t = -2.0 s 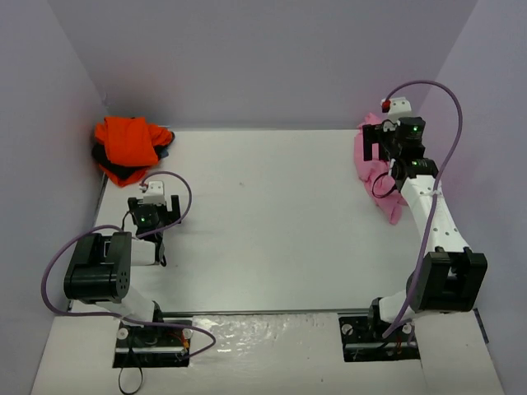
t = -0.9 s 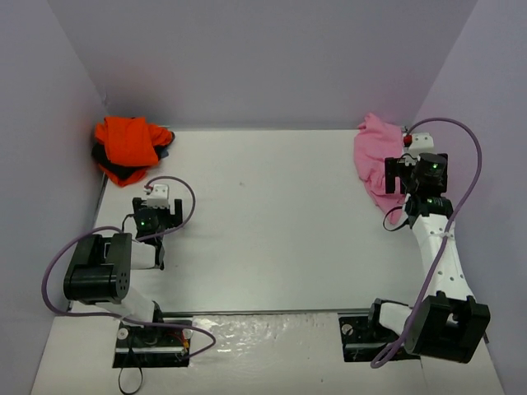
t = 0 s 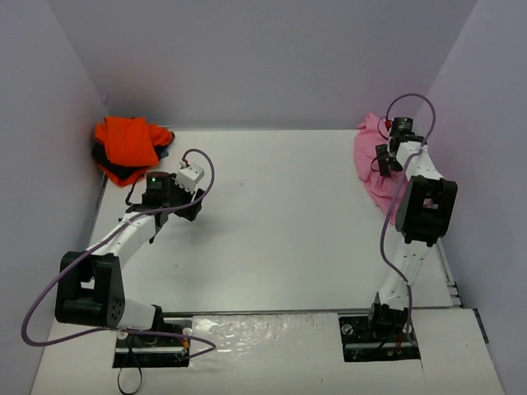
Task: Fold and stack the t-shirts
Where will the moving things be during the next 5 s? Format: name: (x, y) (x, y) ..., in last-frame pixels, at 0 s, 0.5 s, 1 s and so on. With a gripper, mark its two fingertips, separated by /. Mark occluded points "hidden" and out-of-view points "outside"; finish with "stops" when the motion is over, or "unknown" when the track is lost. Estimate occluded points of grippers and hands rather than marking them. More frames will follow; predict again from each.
pink t-shirt: (385, 167) (385, 167) (385, 167) (378, 166) (355, 163) (342, 163) (329, 163) stops
robot's left gripper: (188, 199)/(200, 207) (196, 188)/(208, 197) (219, 175)/(228, 185) (226, 186)/(235, 197) (231, 187)/(239, 198) (235, 178)/(244, 190) (254, 175)/(262, 186) (269, 172)/(273, 177) (190, 148)/(201, 152) (185, 152)/(197, 157) (175, 158)/(187, 163)
robot's right gripper: (391, 174)/(418, 169) (403, 182)/(430, 178) (421, 184)/(450, 181) (396, 188)/(422, 181) (329, 187)/(350, 173) (320, 179)/(341, 163) (348, 164)/(374, 149) (345, 183)/(370, 167) (309, 200)/(319, 176) (304, 190)/(310, 165) (292, 191)/(295, 168)

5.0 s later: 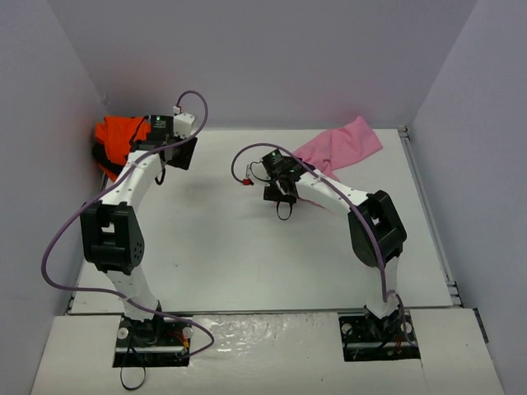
pink t-shirt: (328, 163) (328, 163) (328, 157) (318, 141) (322, 154) (328, 143) (367, 146) (362, 154) (371, 160) stops
robot's left gripper: (175, 158)/(187, 163) (175, 158)/(187, 162) (176, 160)/(188, 164) (201, 147)/(212, 152) (228, 152)/(238, 158) (258, 132)/(268, 139) (275, 151)/(284, 158) (294, 160)/(303, 169) (328, 195)/(335, 207) (327, 192)/(334, 204) (335, 190)/(340, 202)
robot's right gripper: (292, 191)/(295, 168) (287, 192)/(289, 173) (294, 175)/(294, 175) (309, 97)/(309, 97) (352, 72)/(352, 72) (356, 86)/(356, 86) (402, 76)/(402, 76) (397, 85)/(397, 85) (402, 86)/(402, 86) stops

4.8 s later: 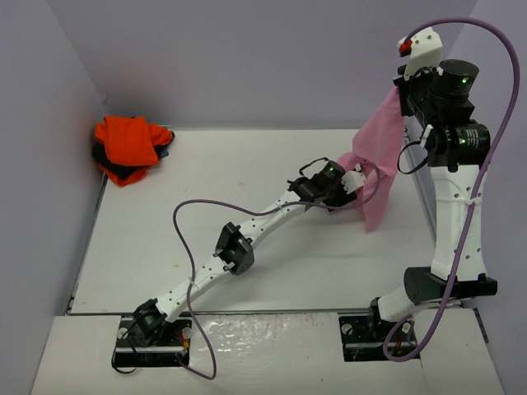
robot's left gripper: (333, 189)/(339, 201) (337, 186)/(341, 199) (338, 192)/(338, 192) (333, 189)/(335, 194) (323, 194)/(324, 200) (310, 182)/(310, 188) (305, 194)/(305, 200) (310, 196)/(310, 202) (332, 193)/(333, 198) (352, 198)/(353, 203) (352, 195)/(353, 200)
robot's right gripper: (403, 86)/(403, 86) (404, 87)/(404, 87) (404, 88)/(404, 88) (403, 90)/(403, 90) (405, 89)/(405, 89) (407, 93)/(407, 93) (412, 93)/(412, 93) (413, 88)/(413, 88) (416, 75)/(416, 75) (421, 76)/(421, 76) (421, 80)/(421, 80)

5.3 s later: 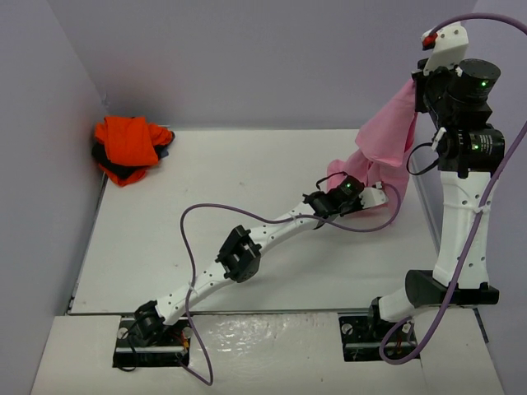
pink t-shirt: (379, 160) (380, 154) (377, 154) (358, 142) (306, 148) (279, 152) (244, 187) (263, 204) (268, 202) (272, 199) (274, 197)
robot's left gripper: (350, 198)/(352, 203) (352, 201)/(354, 206) (348, 202)/(348, 202) (286, 137)/(286, 137) (207, 75)/(207, 75) (133, 90)/(133, 90) (73, 119)/(73, 119) (158, 117)/(158, 117) (193, 134)/(193, 134) (184, 119)/(201, 131) (182, 110)/(187, 112)
robot's right gripper: (420, 80)/(420, 80) (421, 75)/(421, 75) (418, 78)/(418, 78) (425, 86)/(425, 86) (413, 107)/(413, 107) (406, 116)/(406, 116) (410, 117)/(410, 117) (369, 127)/(369, 127) (330, 149)/(330, 149) (329, 148)/(350, 135) (352, 115)/(368, 107)

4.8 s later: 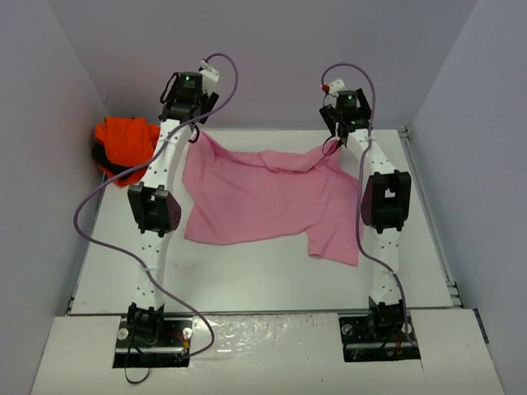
pink t-shirt: (274, 197) (274, 197) (274, 197) (274, 197) (274, 197) (274, 197) (271, 200) (273, 208) (275, 210) (275, 211) (281, 225)
robot's left gripper: (176, 100)/(196, 111) (181, 143)/(181, 143) (199, 198)/(199, 198) (211, 212)/(211, 212) (204, 222)/(204, 222) (194, 231)/(194, 231) (185, 251)/(185, 251) (175, 264)/(175, 264) (177, 218)/(177, 218) (196, 235)/(196, 235) (193, 254)/(193, 254)
robot's right gripper: (340, 122)/(363, 111) (359, 136)/(359, 136) (343, 201)/(343, 201) (348, 229)/(348, 229) (350, 228)/(350, 228) (348, 231)/(348, 231) (354, 240)/(354, 240) (367, 256)/(367, 256) (359, 210)/(359, 210) (346, 232)/(346, 232) (357, 255)/(357, 255)

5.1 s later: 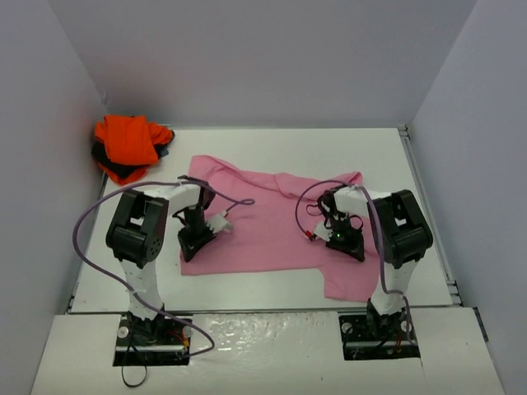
pink t-shirt: (282, 227) (272, 241) (268, 245) (268, 245) (268, 245) (268, 243) (268, 238) (269, 227) stops
robot's left gripper: (187, 264)/(187, 264) (178, 251)/(178, 251) (193, 213)/(193, 213) (195, 209)/(195, 209) (195, 209)/(195, 209) (194, 214)/(194, 214) (195, 214)/(195, 214) (195, 215)/(195, 215) (194, 214)/(194, 214) (182, 159)/(182, 159) (179, 154)/(179, 154)
robot's right gripper: (361, 263)/(361, 263) (349, 236)/(349, 236) (318, 220)/(321, 214) (291, 214)/(293, 207) (288, 212)/(288, 212) (293, 198)/(293, 198) (309, 146)/(309, 146) (328, 142)/(341, 126) (333, 116)/(348, 104) (316, 158)/(328, 148) (312, 148)/(325, 138)

